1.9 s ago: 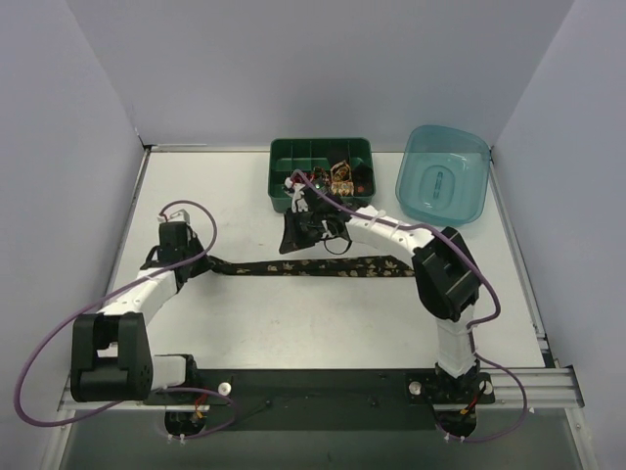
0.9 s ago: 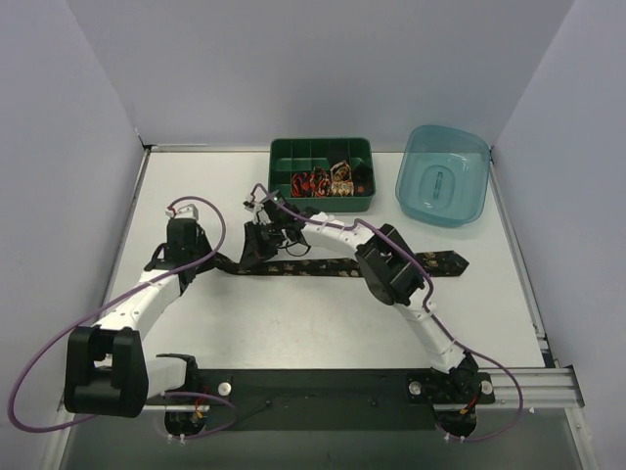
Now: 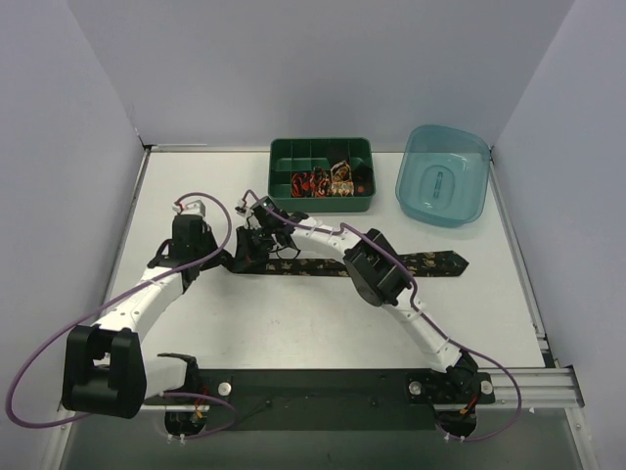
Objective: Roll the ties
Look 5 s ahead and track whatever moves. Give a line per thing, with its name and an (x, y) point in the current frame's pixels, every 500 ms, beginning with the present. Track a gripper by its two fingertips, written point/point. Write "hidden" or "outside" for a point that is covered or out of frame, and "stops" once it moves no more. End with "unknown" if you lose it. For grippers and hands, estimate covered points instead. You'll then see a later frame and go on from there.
black floral tie: (345, 266) (347, 266) (349, 266) (351, 266) (352, 266) (355, 266) stops
left gripper: (223, 253)/(220, 259) (227, 252)/(224, 259) (231, 250)/(227, 258) (234, 250)/(230, 258) (237, 251)/(233, 259) (242, 252)/(238, 260) (249, 253)/(245, 261) (262, 255)/(257, 263) (275, 256)/(270, 264) (279, 252)/(267, 258) (249, 248)/(238, 256)
right gripper: (234, 268)/(240, 269) (238, 267)/(244, 268) (247, 257)/(252, 258) (241, 263)/(247, 264) (242, 263)/(248, 264) (245, 260)/(251, 261) (253, 258)/(259, 259) (271, 257)/(276, 258) (288, 256)/(293, 257) (288, 252)/(293, 253) (270, 241)/(274, 242)

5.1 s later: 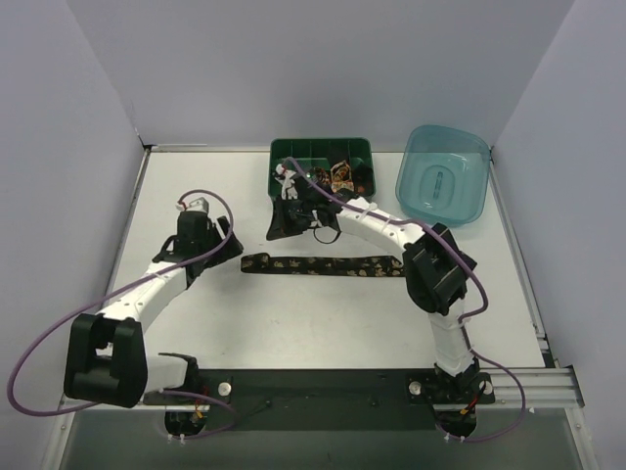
left gripper: (243, 248)/(233, 256) (240, 260)/(224, 277) (245, 257)/(231, 272) (248, 255)/(235, 269) (251, 255)/(238, 268) (258, 255)/(247, 265) (259, 257)/(251, 264) (257, 258)/(251, 265) (260, 259)/(254, 266) (297, 258)/(290, 262) (319, 266)/(312, 270)
right gripper: (266, 239)/(271, 240) (263, 255)/(268, 255) (267, 254)/(271, 254) (265, 255)/(270, 255) (265, 258)/(271, 258) (265, 258)/(271, 258) (267, 258)/(273, 258) (274, 257)/(279, 258) (282, 245)/(286, 246) (316, 244)/(321, 245) (331, 245)/(336, 246)

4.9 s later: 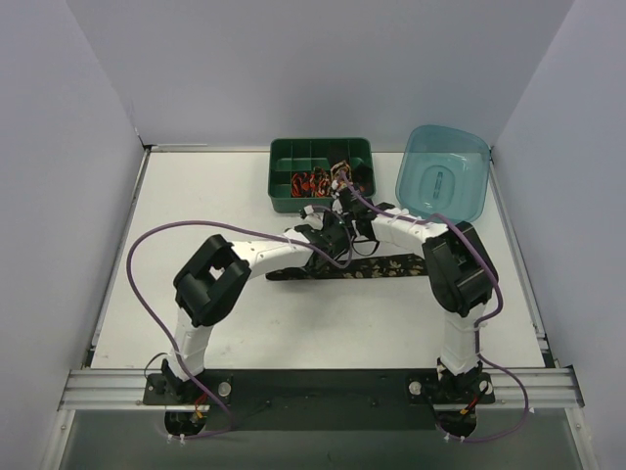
left gripper: (318, 265)/(311, 270) (321, 266)/(314, 271) (316, 268)/(308, 273) (307, 264)/(296, 269) (278, 262)/(266, 271) (272, 264)/(257, 275) (281, 263)/(264, 275) stops
right gripper: (330, 245)/(335, 246) (334, 247)/(339, 248) (334, 247)/(339, 248) (327, 247)/(332, 248) (298, 247)/(303, 248) (295, 254)/(300, 255) (300, 257)/(305, 258) (300, 266)/(306, 266) (295, 267)/(300, 267) (288, 267)/(293, 267) (285, 265)/(291, 266)

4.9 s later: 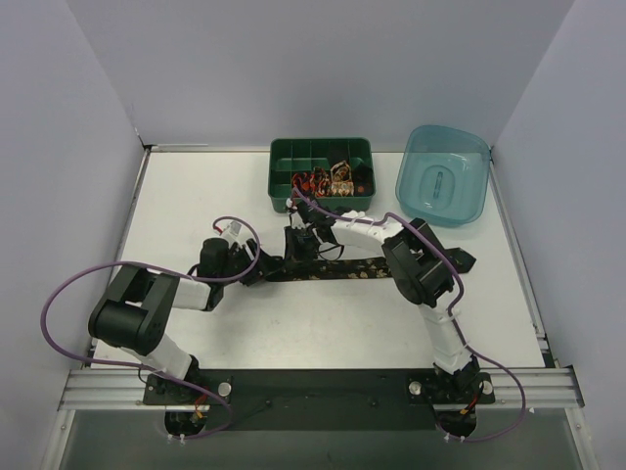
left gripper: (280, 261)/(263, 277) (279, 261)/(261, 274) (274, 260)/(257, 271) (259, 259)/(241, 271) (254, 261)/(235, 274) (259, 264)/(241, 276) (264, 263)/(249, 274) (269, 262)/(257, 273) (271, 261)/(262, 270) (270, 259)/(262, 268) (274, 258)/(268, 266)
right gripper: (285, 266)/(291, 267) (286, 259)/(291, 260) (284, 254)/(289, 255) (272, 260)/(278, 261) (272, 264)/(278, 265) (276, 263)/(282, 264) (278, 263)/(284, 264) stops

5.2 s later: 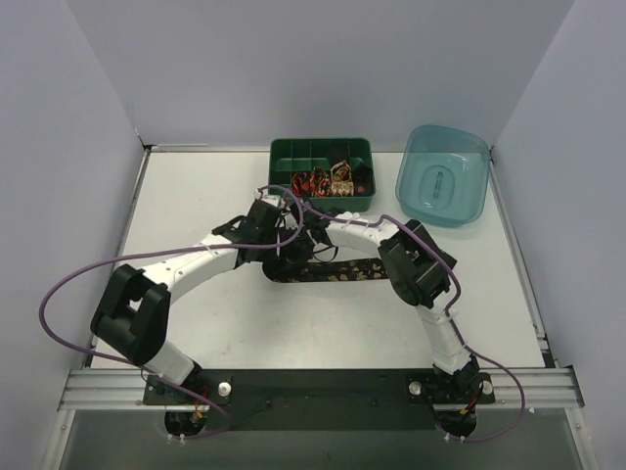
left gripper: (279, 258)/(272, 265) (297, 260)/(289, 267) (301, 259)/(293, 265) (316, 263)/(308, 269) (330, 267)/(322, 273) (328, 268)/(320, 274) (317, 267)/(309, 273) (287, 266)/(279, 273) (275, 269)/(267, 278) (282, 267)/(274, 279) (291, 268)/(282, 281)
right gripper: (285, 264)/(291, 265) (297, 263)/(303, 264) (319, 249)/(323, 250) (335, 251)/(339, 252) (351, 254)/(355, 255) (351, 254)/(356, 255) (345, 252)/(350, 253) (314, 254)/(319, 255) (294, 248)/(299, 249) (296, 263)/(302, 264) (297, 266)/(303, 267)

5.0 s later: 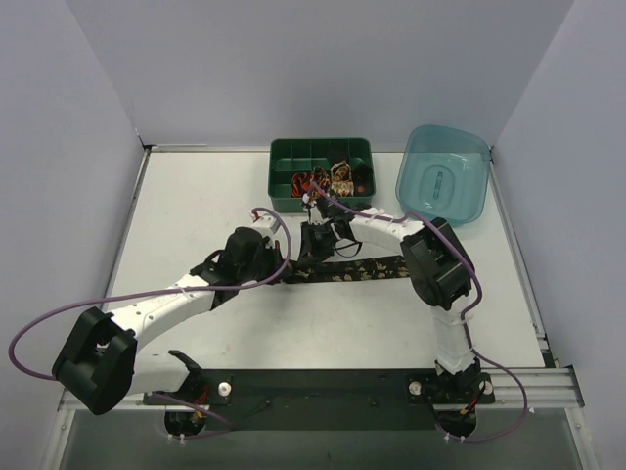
left gripper: (291, 268)/(283, 281) (294, 270)/(285, 283) (299, 272)/(291, 287) (300, 274)/(297, 294) (305, 271)/(302, 291) (310, 267)/(306, 285) (307, 266)/(301, 284) (296, 264)/(286, 280) (266, 260)/(247, 274) stops
right gripper: (297, 266)/(303, 267) (299, 264)/(305, 265) (297, 243)/(302, 244) (298, 253)/(304, 253) (299, 253)/(305, 253) (300, 257)/(306, 257) (302, 251)/(307, 252) (305, 239)/(310, 240) (287, 252)/(292, 253) (280, 264)/(286, 265) (286, 267)/(291, 269)

